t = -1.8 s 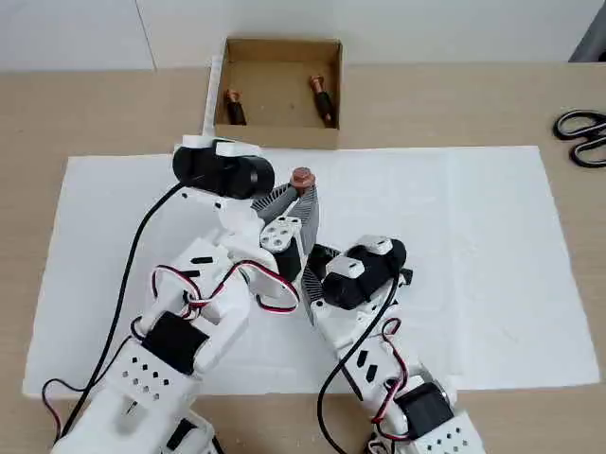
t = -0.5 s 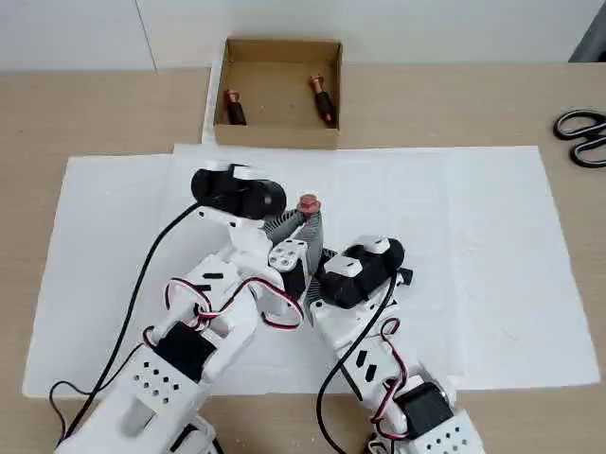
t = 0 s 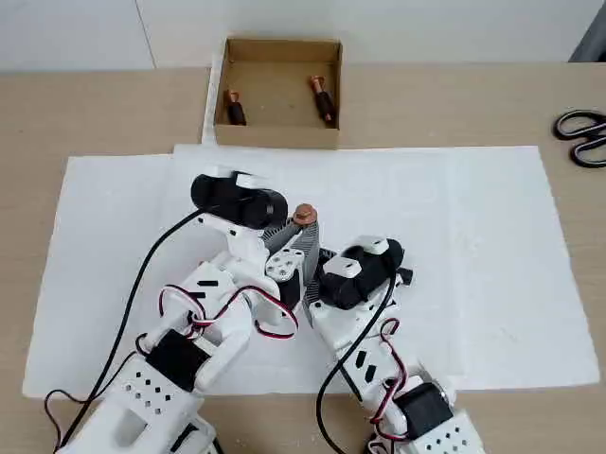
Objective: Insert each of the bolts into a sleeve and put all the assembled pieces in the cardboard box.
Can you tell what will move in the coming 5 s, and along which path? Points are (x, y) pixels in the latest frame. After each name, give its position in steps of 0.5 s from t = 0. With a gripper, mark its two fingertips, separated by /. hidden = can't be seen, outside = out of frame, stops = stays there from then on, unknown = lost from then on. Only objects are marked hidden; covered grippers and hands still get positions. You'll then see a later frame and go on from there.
copper bolt: (306, 230) (311, 236) (312, 246) (312, 252) (314, 261) (336, 254) (357, 248) hidden hidden hidden hidden
black sleeve: (314, 261) (315, 262) (314, 263) (314, 263) (315, 264) (336, 259) (357, 253) hidden hidden hidden hidden
left gripper: (298, 222)/(314, 224) (303, 230)/(319, 231) (305, 240)/(320, 242) (306, 246)/(321, 248) (294, 249)/(313, 269) (189, 265)/(210, 272) (83, 281)/(107, 275) stops
right gripper: (303, 266)/(324, 252) (304, 267)/(326, 252) (304, 268)/(325, 253) (304, 268)/(325, 253) (305, 268)/(326, 253) (325, 260)/(347, 249) (345, 253)/(368, 244) (326, 147)/(347, 139) (309, 66)/(328, 59) (300, 86)/(318, 79) (294, 94)/(319, 85)

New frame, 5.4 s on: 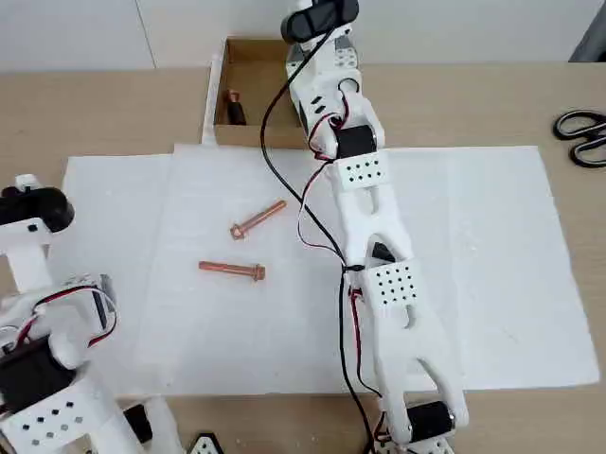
right gripper: (293, 62)/(339, 45) (340, 39)/(394, 27) (388, 16)/(450, 8) (410, 97)/(472, 92) (426, 203)/(485, 201) (426, 253)/(479, 250) (409, 252)/(433, 285) (380, 256)/(389, 308) (378, 253)/(386, 302) (389, 258)/(392, 295) (390, 261)/(391, 291)

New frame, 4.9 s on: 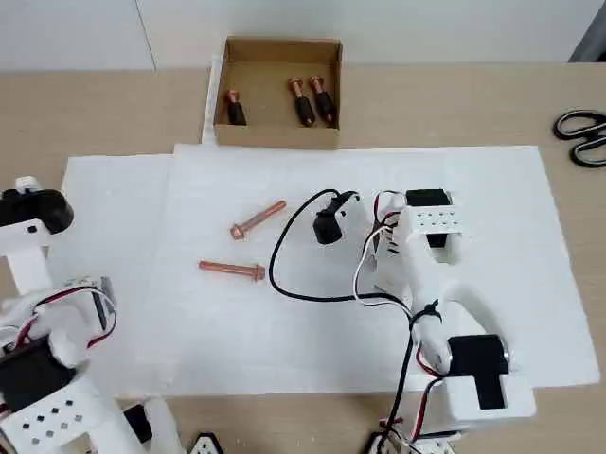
right gripper: (390, 260)/(392, 293) (391, 263)/(388, 285) (391, 251)/(392, 274) (416, 229)/(414, 249) (422, 227)/(419, 246) (423, 226)/(417, 247) (424, 228)/(406, 243) (425, 230)/(399, 240) stops

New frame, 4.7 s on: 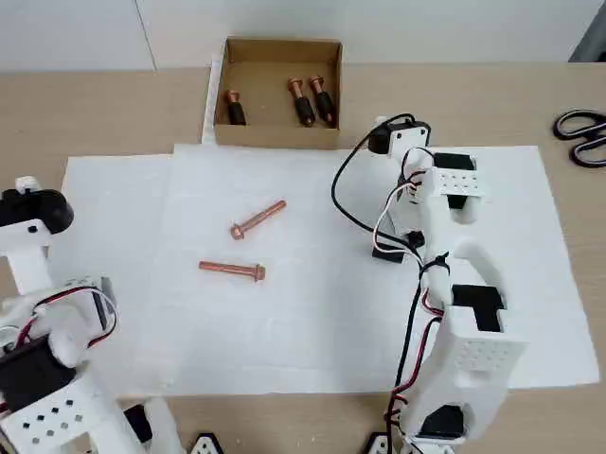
black sleeve: (422, 237) (420, 238) (428, 236) (431, 236) (431, 237) (432, 237) (440, 224) (433, 215) (417, 197) (417, 205) (417, 206)
left gripper: (81, 285)/(105, 279) (81, 285)/(105, 279) (81, 285)/(105, 279) (81, 285)/(105, 279) (81, 285)/(105, 279) (81, 285)/(105, 279) (81, 285)/(105, 279) (85, 284)/(109, 278) (97, 282)/(122, 276) (156, 221)/(191, 219) (211, 242)/(229, 261)
right gripper: (427, 229)/(401, 237) (426, 230)/(396, 237) (434, 229)/(401, 237) (437, 229)/(402, 237) (437, 230)/(406, 237) (438, 231)/(413, 237) (446, 217)/(422, 223) (438, 208)/(412, 215) (421, 189)/(396, 199) (422, 197)/(396, 207) (423, 197)/(396, 208)

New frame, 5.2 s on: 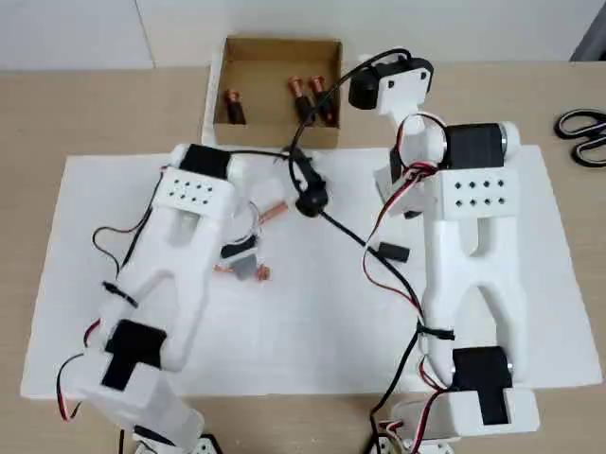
copper bolt: (237, 270) (237, 270) (236, 269) hidden hidden (188, 188) (182, 201) (171, 222) (169, 233) (200, 208) (231, 183)
black sleeve: (418, 206) (417, 207) (416, 208) (416, 208) (416, 208) hidden hidden hidden hidden hidden (321, 260)
left gripper: (233, 250)/(244, 278) (238, 260)/(250, 287) (242, 264)/(249, 283) (249, 255)/(254, 268) (247, 233)/(254, 247) (202, 195)/(213, 205) (177, 192)/(191, 198) (165, 213)/(182, 215) (161, 224)/(181, 224) (192, 199)/(212, 198) (223, 174)/(243, 173)
right gripper: (423, 198)/(397, 208) (423, 198)/(396, 209) (422, 199)/(395, 210) (421, 200)/(395, 210) (423, 199)/(396, 210) (428, 197)/(404, 207) (424, 210)/(412, 215) (413, 234)/(421, 230) (396, 254)/(421, 243) (361, 259)/(383, 246) (325, 263)/(346, 250)

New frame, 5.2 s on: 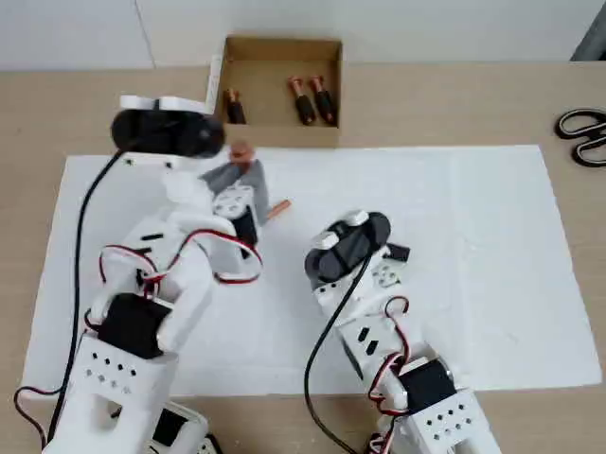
copper bolt: (243, 173) (256, 177) (278, 187) (286, 199) (282, 204) (288, 214) (289, 214) (284, 208) (283, 208) (283, 210) (289, 215)
black sleeve: (321, 260) (314, 248) (308, 249) stops
left gripper: (236, 165)/(256, 163) (249, 169)/(269, 167) (272, 179)/(291, 177) (279, 191)/(298, 190) (275, 196)/(294, 194) (281, 205)/(300, 204) (281, 205)/(301, 204) (276, 200)/(295, 199) (274, 201)/(294, 200) (275, 202)/(295, 201) (281, 206)/(300, 205)
right gripper: (311, 265)/(331, 252) (302, 251)/(325, 238) (295, 253)/(317, 238) (293, 258)/(313, 242) stops

